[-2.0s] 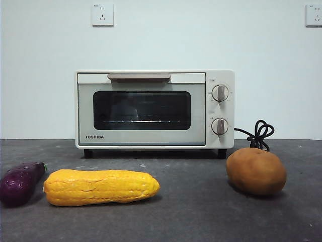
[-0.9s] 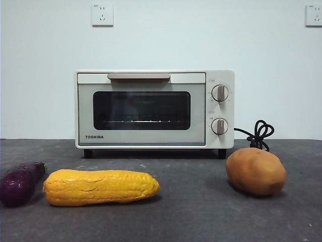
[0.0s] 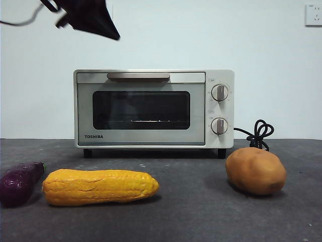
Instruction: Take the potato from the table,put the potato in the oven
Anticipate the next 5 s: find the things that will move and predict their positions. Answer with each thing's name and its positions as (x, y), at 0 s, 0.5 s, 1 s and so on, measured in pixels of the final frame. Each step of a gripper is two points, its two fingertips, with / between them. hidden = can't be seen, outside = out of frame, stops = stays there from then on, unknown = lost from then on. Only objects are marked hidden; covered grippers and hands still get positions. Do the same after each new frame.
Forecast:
brown potato: (256, 171) (256, 171) (256, 171) (256, 171) (256, 171) (256, 171) (256, 151) (188, 86) (172, 98) (184, 101) (184, 109)
oven door with glass window: (141, 109) (141, 109) (138, 114) (136, 150) stops
left gripper: (117, 40)/(120, 38) (130, 74)/(134, 73) (137, 93)/(141, 91) (130, 63)/(133, 61) outside outside outside outside outside outside outside
right gripper: outside outside outside outside (253, 93)/(304, 109) (221, 168)/(282, 167) (234, 153)/(277, 150) (169, 83)/(206, 91) (156, 95)/(187, 106) (169, 99)/(197, 110) (170, 98)/(202, 111)

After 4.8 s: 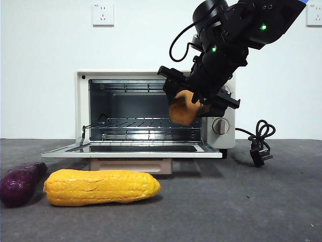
oven door with glass window: (136, 151) (136, 151) (136, 151) (136, 151) (136, 151) (136, 150) (137, 135) (140, 113) (142, 109) stops
left gripper: outside outside outside outside (51, 123)/(53, 121) (59, 159)/(62, 157) (68, 148)/(71, 145) (77, 115)/(78, 113) (71, 61)/(72, 58) outside outside
right gripper: (170, 105)/(198, 116) (171, 89)/(207, 104) (178, 65)/(221, 84) (189, 41)/(234, 63) outside outside outside outside outside outside outside

